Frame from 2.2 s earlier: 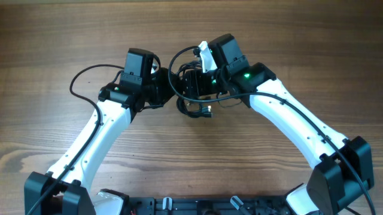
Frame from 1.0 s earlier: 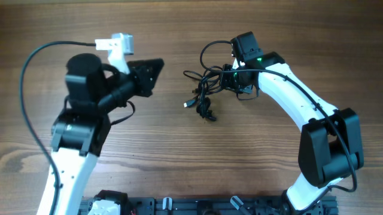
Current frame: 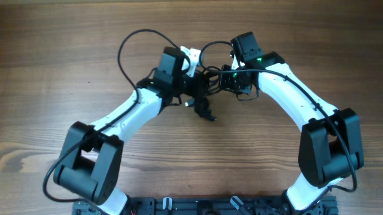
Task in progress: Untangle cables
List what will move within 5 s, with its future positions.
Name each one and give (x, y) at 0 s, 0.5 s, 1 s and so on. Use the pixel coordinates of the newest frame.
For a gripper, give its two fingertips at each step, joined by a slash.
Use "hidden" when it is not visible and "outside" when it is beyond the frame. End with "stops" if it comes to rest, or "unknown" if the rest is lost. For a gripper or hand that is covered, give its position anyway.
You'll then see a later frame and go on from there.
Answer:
tangled black cables: (207, 90) (205, 90) (198, 88) (191, 89) (193, 94) (198, 102) (201, 102) (202, 103) (202, 103) (201, 101) (199, 93)
robot's left gripper: (203, 79)/(209, 82) (206, 82)/(207, 82) (190, 80)/(190, 80) (140, 67)/(140, 67) (145, 92)/(148, 91) (165, 88)/(177, 92) (202, 102)/(211, 106) (207, 107)/(207, 107) (206, 107)/(207, 107) (203, 101)/(203, 101) (200, 91)/(200, 91)
robot's right gripper: (220, 85)/(224, 87) (220, 85)/(225, 86) (206, 85)/(210, 87) (208, 91)/(212, 92) (218, 91)/(225, 93) (217, 78)/(229, 79) (223, 76)/(236, 79) (222, 76)/(237, 79) (223, 76)/(237, 80) (223, 76)/(238, 80) (223, 69)/(238, 72)

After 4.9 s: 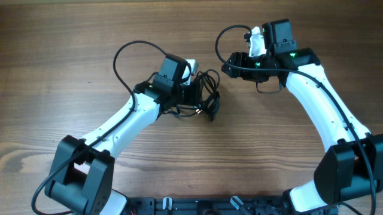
tangled black cables: (200, 98) (197, 75) (178, 81) (186, 82) (189, 75) (180, 89) (178, 95) (182, 97) (186, 99) stops
robot's left gripper: (199, 93)/(199, 93) (199, 71)/(199, 71) (182, 71)/(182, 71) (195, 69)/(195, 69) (161, 54)/(161, 54) (104, 55)/(104, 55) (148, 72)/(148, 72) (147, 80)/(147, 80) (171, 65)/(171, 66) stops
robot's right gripper: (223, 69)/(238, 72) (220, 69)/(234, 72) (198, 72)/(209, 74) (193, 74)/(195, 74) (200, 80)/(200, 80) (217, 80)/(217, 80) (231, 63)/(233, 64) (238, 51)/(243, 51) (221, 59)/(229, 58) (214, 87)/(220, 82) (206, 96)/(211, 89)

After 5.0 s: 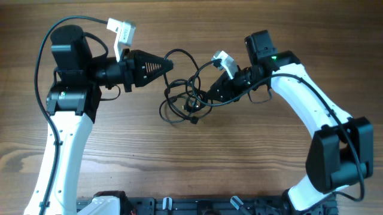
tangled black cables: (186, 98) (181, 97) (183, 99) (196, 99) (212, 104) (202, 107) (204, 107) (200, 112) (202, 114) (201, 112) (200, 111)
robot's left gripper: (171, 64)/(171, 64) (171, 65)/(171, 65) (166, 64)/(166, 64) (146, 76)/(147, 76) (138, 93)/(145, 90) (146, 79)/(156, 75) (161, 69)/(169, 68) (132, 63)/(143, 57) (196, 94)/(206, 96) (195, 102)/(204, 106) (191, 93)/(201, 98)
robot's right gripper: (206, 96)/(211, 89) (199, 99)/(202, 93) (211, 90)/(211, 90) (260, 59)/(261, 59) (280, 81)/(281, 81) (241, 90)/(241, 90) (244, 86)/(244, 86) (200, 124)/(219, 118) (242, 73)/(264, 76) (242, 75)/(265, 79) (240, 76)/(264, 80)

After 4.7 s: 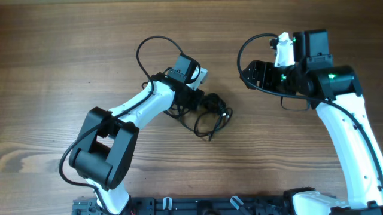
tangled black cables: (200, 110) (200, 111) (202, 105) (201, 83) (202, 75) (200, 74) (192, 72) (212, 81) (207, 93) (203, 97) (203, 97)
robot's left gripper: (193, 98)/(202, 102) (191, 89)/(200, 95) (189, 102)/(190, 102) (189, 73)/(189, 73) (198, 71)/(198, 71) (206, 63)/(206, 63) (176, 41)/(176, 41) (94, 33)/(94, 33) (144, 42)/(144, 42) (189, 53)/(192, 53) (207, 69)/(217, 69)
robot's right gripper: (241, 75)/(265, 79) (239, 77)/(263, 81) (240, 79)/(263, 83) (213, 75)/(232, 77) (200, 70)/(211, 74) (209, 74)/(209, 74) (220, 71)/(220, 72) (252, 78)/(252, 78) (223, 97)/(227, 98) (239, 75)/(257, 79) (257, 69)/(277, 74)

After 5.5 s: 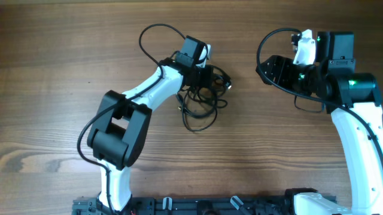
tangled black cables: (204, 96) (204, 96) (209, 90) (208, 93) (204, 92) (204, 95) (207, 101) (208, 103) (209, 103) (214, 101) (219, 99)
robot's left gripper: (208, 78)/(215, 79) (210, 81)/(210, 81) (209, 58)/(210, 58) (212, 60)/(213, 60) (211, 60)/(212, 60) (179, 34)/(179, 34) (197, 50)/(208, 51) (213, 66)/(218, 68) (213, 69)/(215, 70) (218, 73)/(218, 73) (222, 72)/(222, 72)
robot's right gripper: (257, 69)/(277, 74) (252, 68)/(270, 74) (227, 64)/(243, 66) (222, 65)/(233, 67) (225, 66)/(227, 67) (231, 66)/(232, 67) (222, 79)/(222, 80) (221, 80)/(222, 80) (222, 80)/(223, 80) (233, 77)/(238, 79) (237, 75)/(240, 77)

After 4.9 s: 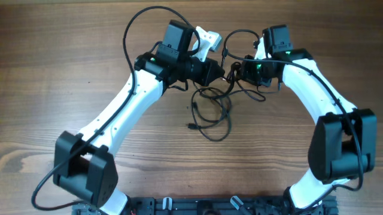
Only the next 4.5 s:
tangled black cables: (219, 99) (209, 95) (205, 97) (205, 95) (205, 92) (206, 93) (206, 93) (201, 90) (200, 89) (204, 87)
robot's left gripper: (223, 72)/(223, 72) (193, 79)/(197, 80) (205, 52)/(217, 58) (214, 63)/(223, 67) (212, 65)/(219, 68) (217, 62)/(219, 63) (217, 62)/(217, 62) (200, 55)/(200, 55) (194, 55)/(213, 61) (211, 58)/(219, 61)
robot's right gripper: (238, 75)/(242, 77) (225, 67)/(226, 67) (224, 71)/(224, 71) (222, 69)/(222, 69) (228, 64)/(228, 64) (228, 66)/(228, 67) (229, 68)/(230, 69) (221, 68)/(221, 68) (229, 67)/(230, 68) (228, 62)/(228, 62)

